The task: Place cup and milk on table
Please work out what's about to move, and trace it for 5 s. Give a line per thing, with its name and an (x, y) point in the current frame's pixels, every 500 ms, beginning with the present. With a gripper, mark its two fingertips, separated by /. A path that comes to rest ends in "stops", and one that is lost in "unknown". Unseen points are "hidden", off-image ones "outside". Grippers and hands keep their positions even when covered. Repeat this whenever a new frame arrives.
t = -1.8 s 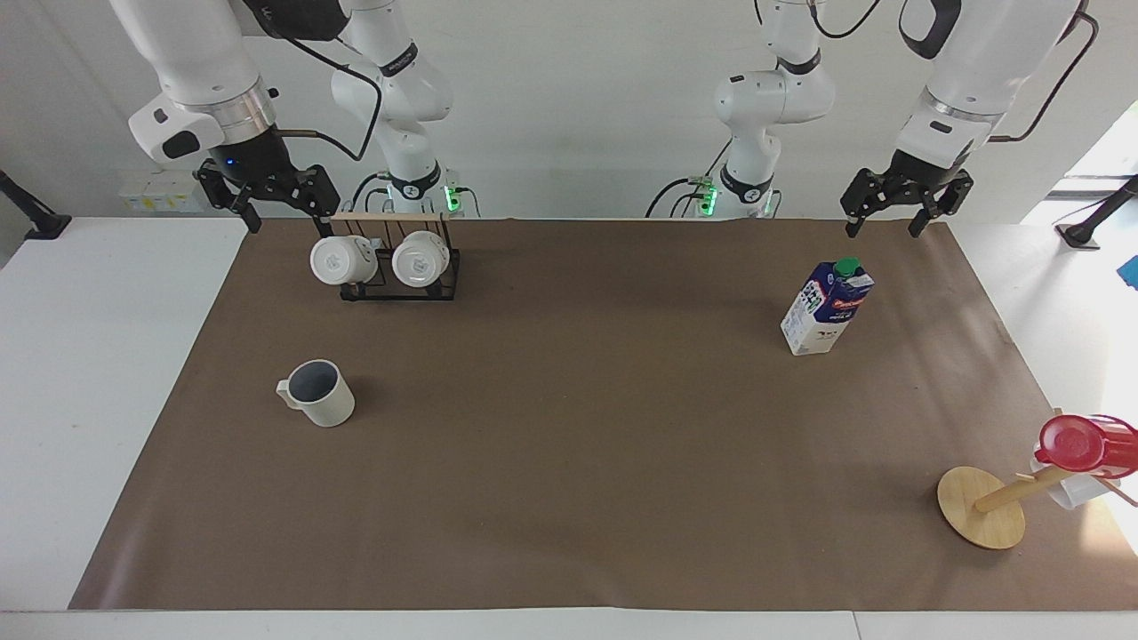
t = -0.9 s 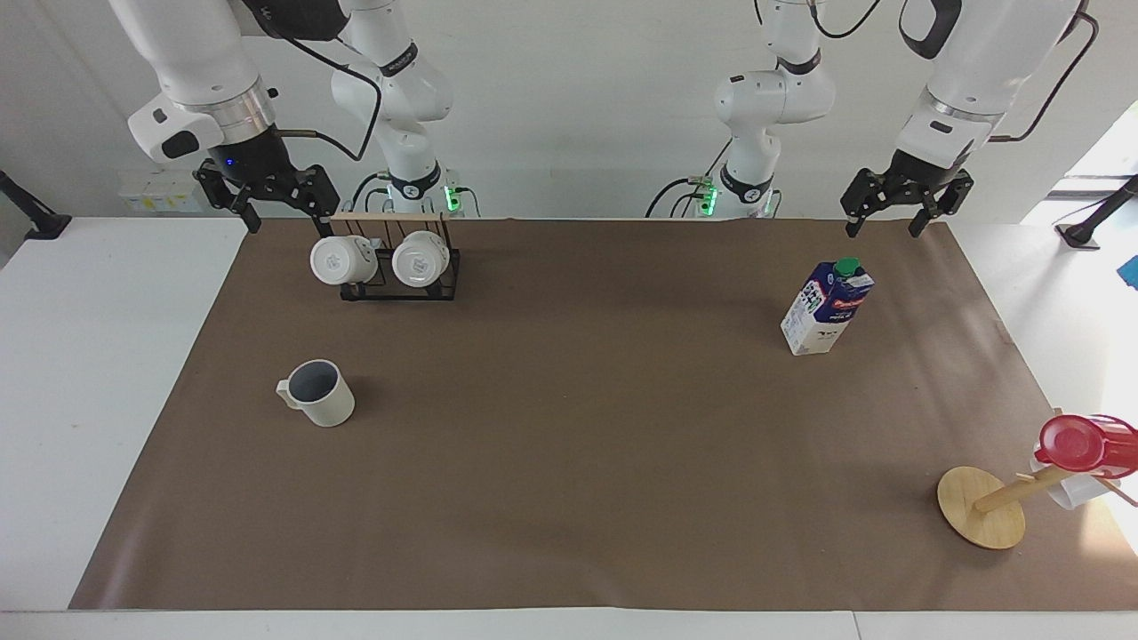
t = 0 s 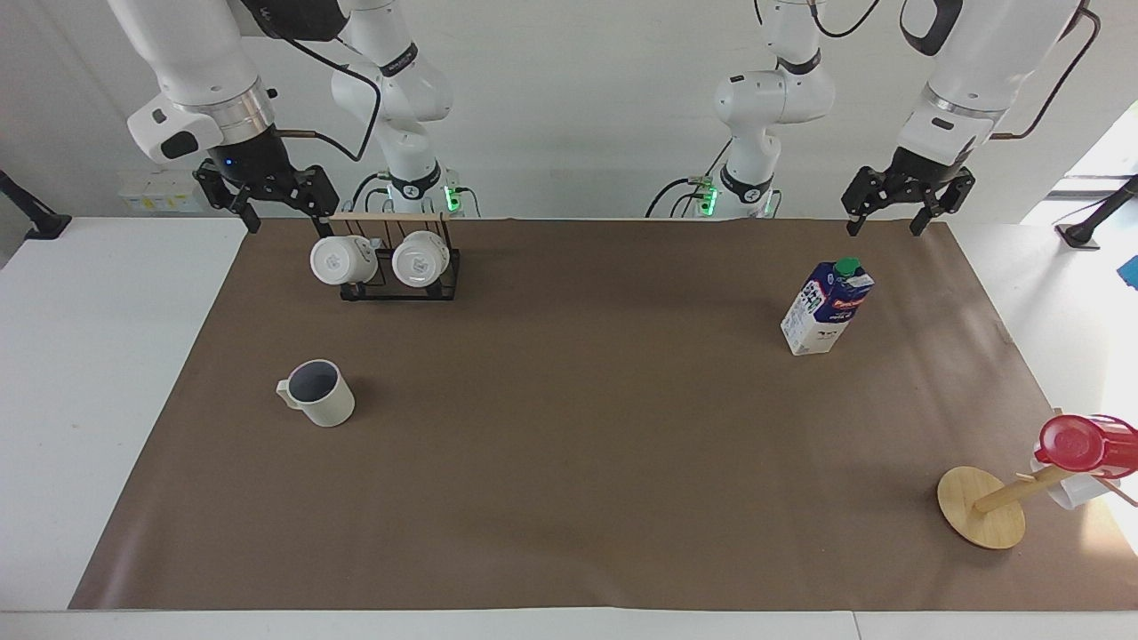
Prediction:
robot's left gripper: (855, 232)/(915, 231) (855, 232)/(914, 231) (855, 232)/(914, 231) (856, 232)/(915, 230) (858, 231)/(917, 229) (849, 240)/(904, 238) (841, 250)/(894, 248) (840, 251)/(893, 249) (837, 256)/(890, 254) (831, 267)/(883, 265) (824, 280)/(875, 277)
robot's right gripper: (257, 228)/(322, 233) (257, 229)/(321, 233) (256, 232)/(321, 237) (256, 232)/(321, 237) (254, 235)/(319, 240) (254, 242)/(319, 247) (256, 262)/(320, 266) (268, 301)/(328, 304) (288, 345)/(344, 347) (304, 370)/(357, 371) (309, 380)/(361, 382)

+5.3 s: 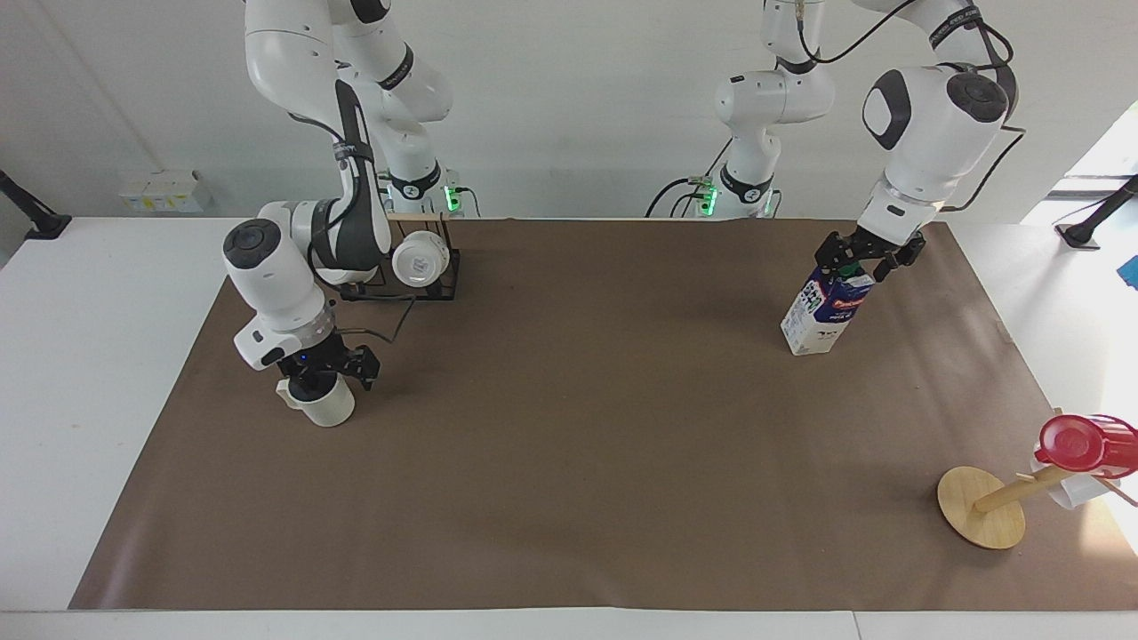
white mug with dark interior: (318, 393) (318, 393) (315, 391) (325, 396) (400, 381) (483, 351) (545, 334) (578, 333) (597, 331) stops
robot's left gripper: (827, 281)/(877, 278) (826, 287)/(875, 284) (824, 288)/(874, 286) (822, 294)/(871, 291) (822, 293)/(872, 291) (824, 290)/(875, 290) (829, 293)/(867, 293) (832, 293)/(862, 292) (838, 284)/(867, 284) (842, 276)/(871, 276) (821, 270)/(851, 269)
robot's right gripper: (316, 386)/(365, 387) (320, 388)/(358, 389) (336, 392)/(339, 392) (348, 395)/(351, 395) (426, 375)/(429, 375) (515, 344)/(518, 343) (569, 330)/(572, 330) (606, 332)/(609, 332) (620, 331)/(623, 331) (616, 333)/(631, 332) (606, 333)/(639, 330)

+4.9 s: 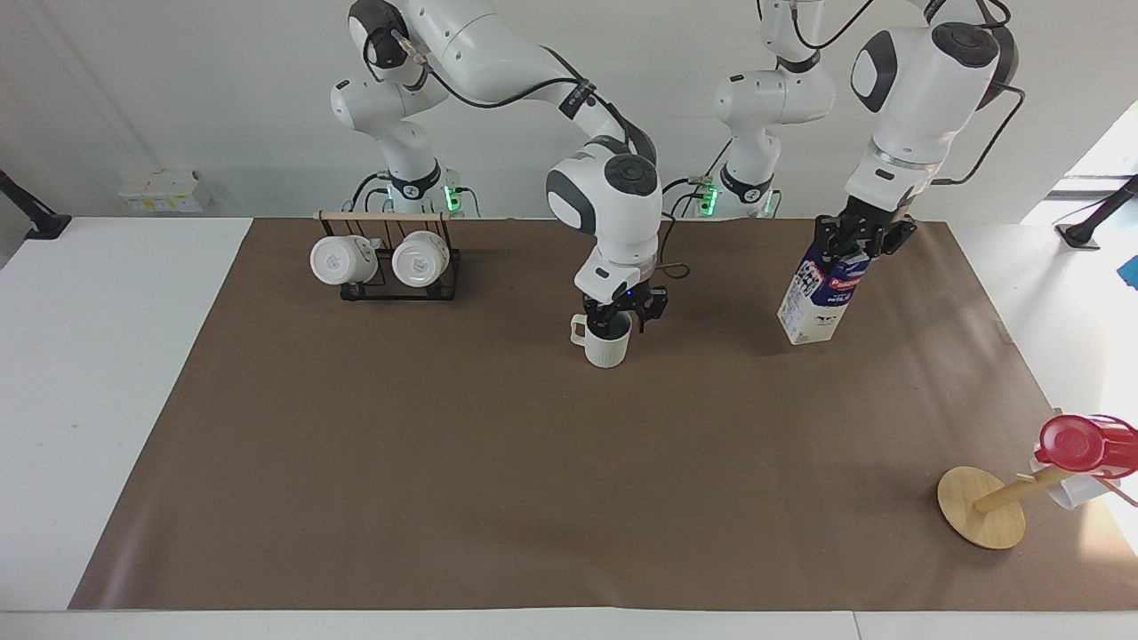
blue and white milk carton: (823, 290) (780, 286) (733, 285) (698, 304) (690, 313) (688, 313) (689, 317) stops
robot's left gripper: (829, 271)/(858, 270) (784, 265)/(813, 264) (740, 260)/(768, 259) (701, 283)/(729, 282) (691, 293)/(717, 293) (687, 296)/(713, 296) (687, 301)/(712, 300) (688, 301)/(714, 300) (684, 300)/(718, 299) (679, 298)/(726, 296) (691, 282)/(742, 280)
robot's right gripper: (608, 334)/(637, 332) (543, 324)/(593, 326) (430, 308)/(485, 320) (349, 268)/(408, 280) (325, 232)/(387, 240) (315, 216)/(378, 223) (303, 220)/(368, 223) (295, 221)/(359, 224) stops

